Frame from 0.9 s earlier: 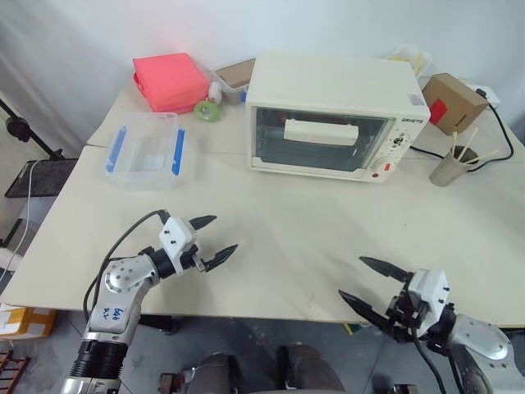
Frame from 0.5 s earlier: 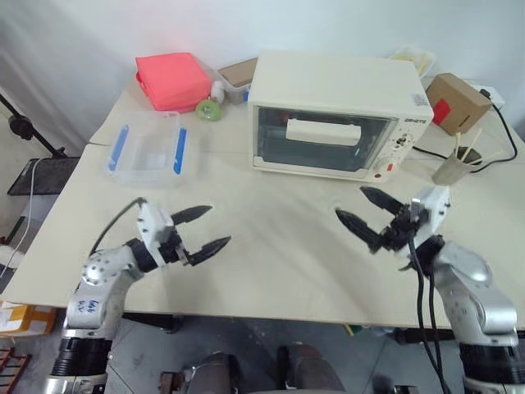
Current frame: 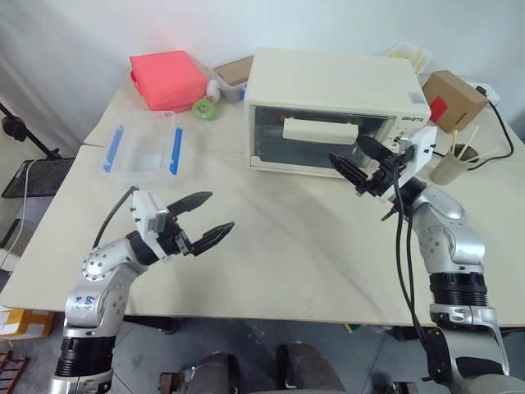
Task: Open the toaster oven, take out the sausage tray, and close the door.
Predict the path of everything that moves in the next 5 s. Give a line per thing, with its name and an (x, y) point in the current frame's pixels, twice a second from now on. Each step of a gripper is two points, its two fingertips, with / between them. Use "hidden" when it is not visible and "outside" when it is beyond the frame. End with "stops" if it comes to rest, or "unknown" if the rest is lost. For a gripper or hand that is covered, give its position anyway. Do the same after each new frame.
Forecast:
glass oven door with white handle: (318, 140) (312, 164) (307, 181) (304, 195) (299, 199) (295, 198) (293, 197) (287, 196) (291, 195) (293, 195) (296, 196)
metal baking tray: hidden (309, 116) (307, 116) (310, 116) (306, 115) (301, 114) (298, 113) (294, 112) (294, 137) (291, 163) (284, 176)
red sausage: hidden (276, 111) (274, 111) (277, 111) (273, 110) (267, 109) (265, 108) (260, 108) (260, 132) (263, 162) (256, 177)
dark red sausage: hidden (321, 113) (319, 113) (322, 113) (318, 113) (311, 111) (308, 110) (303, 111) (300, 147) (299, 179) (295, 189)
left gripper: (212, 193)/(235, 222) (213, 158)/(232, 180) (261, 147)/(262, 150) (270, 186)/(270, 189) (255, 195)/(263, 207) (219, 177)/(243, 204) (221, 169)/(246, 193) (238, 123)/(262, 145) (242, 115)/(264, 136) (239, 131)/(257, 145) (235, 163)/(239, 168)
right gripper: (357, 138)/(329, 153) (336, 177)/(316, 211) (344, 198)/(326, 234) (418, 218)/(383, 245) (387, 152)/(352, 182) (313, 128)/(295, 147) (302, 127)/(292, 137) (296, 129)/(293, 133) (298, 159)/(298, 164) (298, 188)/(298, 192) (292, 198)/(294, 203)

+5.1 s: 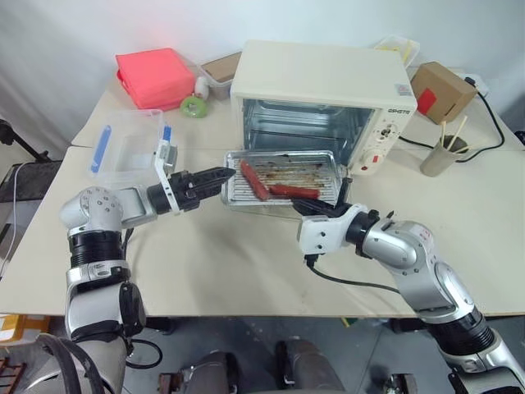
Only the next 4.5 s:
glass oven door with white handle: (297, 196) (296, 196) (295, 195) (296, 196) (299, 196) (302, 188) (316, 146) (320, 138) (328, 139) (330, 141)
metal baking tray: (283, 179) (279, 178) (276, 177) (238, 190) (177, 193) (159, 194) (173, 190) (234, 209) (292, 226) (305, 237)
red sausage: (254, 180) (253, 179) (252, 179) (230, 194) (177, 197) (159, 196) (174, 193) (230, 212) (289, 225) (309, 233)
dark red sausage: (294, 191) (292, 191) (290, 191) (265, 199) (212, 189) (195, 181) (211, 181) (270, 216) (323, 240) (335, 250)
left gripper: (235, 170)/(235, 172) (241, 177)/(240, 181) (247, 183)/(245, 189) (214, 201)/(212, 206) (163, 210)/(163, 215) (150, 212)/(152, 216) (164, 208)/(165, 213) (213, 222)/(211, 228) (266, 228)/(264, 231) (282, 231)/(279, 235)
right gripper: (291, 200)/(293, 205) (289, 201)/(291, 206) (286, 201)/(288, 206) (321, 206)/(316, 226) (368, 215)/(367, 221) (362, 212)/(362, 214) (390, 158)/(388, 162) (391, 204)/(377, 235) (416, 237)/(394, 274) (426, 245)/(401, 280)

